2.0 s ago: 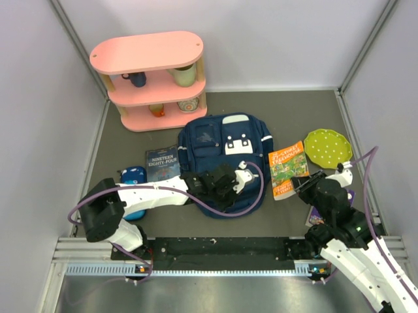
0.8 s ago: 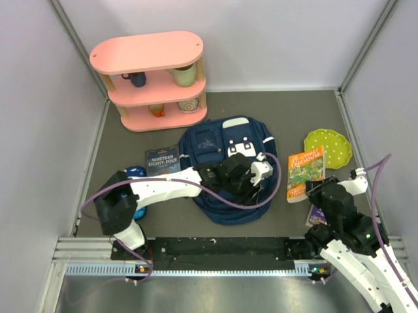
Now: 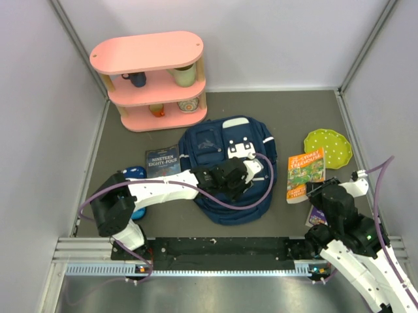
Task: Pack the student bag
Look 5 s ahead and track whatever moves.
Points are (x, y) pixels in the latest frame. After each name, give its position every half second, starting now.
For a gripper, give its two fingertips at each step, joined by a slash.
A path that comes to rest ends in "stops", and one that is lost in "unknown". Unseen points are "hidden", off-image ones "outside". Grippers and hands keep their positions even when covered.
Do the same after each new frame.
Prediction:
navy blue backpack: (228, 169) (228, 169) (227, 167) (227, 163) (228, 158) (229, 160) (229, 158) (231, 157) (233, 157) (239, 162) (238, 162)
orange Treehouse book: (306, 175) (305, 175) (305, 175) (304, 176) (299, 175) (282, 176) (294, 174) (290, 184) (261, 177) (247, 164) hidden
robot's left gripper: (234, 185)/(241, 194) (230, 185)/(238, 198) (231, 187)/(237, 195) (235, 181)/(235, 181) (239, 160)/(239, 160) (240, 169)/(240, 169) (236, 152)/(236, 152) (235, 142)/(235, 142) (240, 145)/(240, 145) (243, 146)/(243, 146) (244, 146)/(244, 146)
robot's right gripper: (308, 183)/(310, 186) (307, 183)/(310, 186) (307, 184)/(310, 186) (307, 184)/(309, 187) (302, 184)/(304, 186) (282, 183)/(284, 185) (302, 186)/(304, 187) (299, 196)/(300, 198) (268, 185)/(270, 187) (253, 169)/(254, 171) (243, 155)/(244, 158)

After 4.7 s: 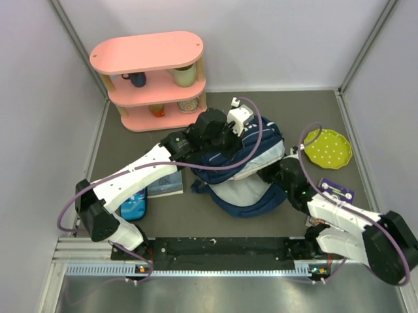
robot's left gripper: (243, 147)/(243, 147) (243, 144)/(243, 144) (242, 147)/(242, 147) (241, 151)/(241, 151) (243, 150)/(243, 150) (243, 155)/(245, 156) (196, 142)/(217, 150) (150, 161)/(171, 156) (144, 166)/(163, 158) (145, 163)/(163, 156) (149, 162)/(164, 155)
robot's right gripper: (249, 161)/(251, 163) (238, 151)/(239, 153) (238, 157)/(245, 167) (241, 165)/(241, 165) (262, 165)/(269, 173) (292, 168)/(300, 177) (253, 159)/(263, 163) (200, 176)/(208, 177) (179, 173)/(187, 175) (174, 178)/(183, 179) (176, 180)/(180, 180)

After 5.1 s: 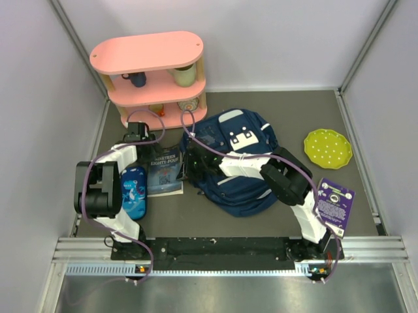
dark blue Nineteen Eighty-Four book: (165, 171) (165, 170) (166, 170) (175, 170) (179, 169) (179, 167) (185, 159) (199, 141) (211, 129) (213, 128) (210, 129)
robot's left gripper: (149, 161)/(163, 155) (152, 159)/(160, 155) (149, 152)/(167, 144) (146, 144)/(165, 137) (163, 176)/(177, 167) (176, 168)/(177, 167) (169, 150)/(171, 149) (201, 129)/(202, 129) (207, 119)/(209, 118) (204, 118)/(206, 117) (202, 122)/(204, 121)
robot's right gripper: (177, 180)/(179, 180) (177, 180)/(177, 180) (179, 177)/(179, 177) (188, 169)/(188, 169) (199, 176)/(199, 176) (202, 177)/(202, 177) (213, 166)/(222, 171) (214, 167)/(217, 177) (213, 159)/(214, 172) (211, 152)/(211, 163) (211, 150)/(210, 159)

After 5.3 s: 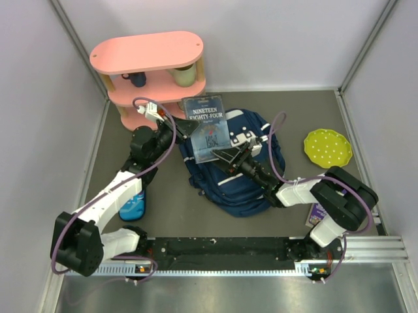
navy blue backpack: (233, 162) (233, 162) (233, 162) (233, 162) (233, 162) (232, 160) (231, 159) (230, 157) stops
dark blue Nineteen Eighty-Four book: (208, 128) (203, 131) (225, 136) (265, 142) (300, 148) (313, 150) (326, 153) (323, 161) (290, 172) (263, 174) (248, 167)
robot's left gripper: (200, 122)/(201, 121) (195, 127)/(196, 126) (192, 131)/(193, 130) (190, 150)/(203, 145) (234, 163)/(250, 176) (242, 174)/(254, 191) (244, 179)/(244, 179) (243, 157)/(243, 157) (236, 146)/(236, 146) (237, 147)/(237, 147) (235, 145)/(235, 145)
robot's right gripper: (212, 150)/(211, 158) (214, 151)/(214, 157) (217, 151)/(217, 151) (251, 152)/(251, 153) (304, 164)/(305, 165) (323, 168)/(325, 169) (324, 170)/(326, 171) (326, 179)/(328, 180) (299, 187)/(300, 188) (263, 186)/(264, 187) (249, 174)/(250, 175)

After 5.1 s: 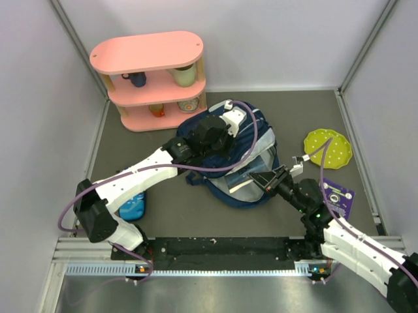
navy blue backpack: (230, 154) (233, 155) (235, 161) (236, 164) (235, 164) (234, 164) (228, 168) (222, 171) stops
purple book: (330, 207) (330, 207) (330, 207) (330, 207) (330, 207) (330, 207) (330, 207) (330, 207) (330, 206) (324, 204) (310, 198)
robot's left gripper: (234, 144)/(234, 144) (234, 143)/(234, 143) (241, 150)/(241, 150) (236, 150)/(236, 150) (235, 148)/(235, 148) (234, 150)/(234, 150) (221, 160)/(221, 160) (210, 157)/(223, 170) (221, 155)/(234, 168) (240, 155)/(254, 168) (277, 172)/(292, 181)
robot's right gripper: (249, 173)/(250, 174) (253, 171)/(253, 172) (240, 168)/(241, 169) (238, 164)/(239, 166) (232, 157)/(236, 165) (244, 163)/(255, 175) (284, 171)/(301, 186) (335, 179)/(347, 202) (345, 195)/(354, 218) (341, 191)/(348, 212) (321, 182)/(327, 200)

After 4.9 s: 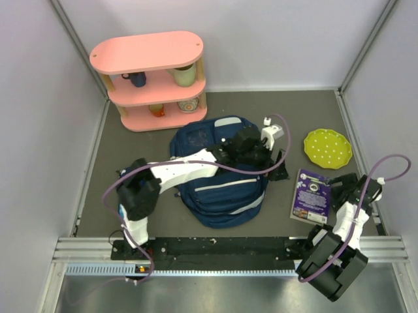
purple book: (312, 198) (301, 198) (298, 198) (299, 196) (299, 196) (293, 182) (277, 152) (268, 145) (267, 150) (264, 152) (262, 153)
robot's left gripper: (275, 167)/(289, 177) (279, 186)/(295, 191) (283, 191)/(294, 194) (289, 190)/(296, 191) (294, 190)/(294, 190) (294, 178)/(294, 178) (270, 144)/(270, 144) (259, 147)/(259, 147) (252, 149)/(253, 150) (234, 137)/(247, 142) (250, 135)/(257, 137)
robot's right gripper: (325, 182)/(330, 200) (313, 184)/(318, 202) (310, 184)/(316, 202) (311, 184)/(317, 202) (310, 184)/(316, 202) (317, 167)/(323, 186) (305, 153)/(308, 169) (278, 152)/(283, 161) (269, 155)/(269, 156) stops

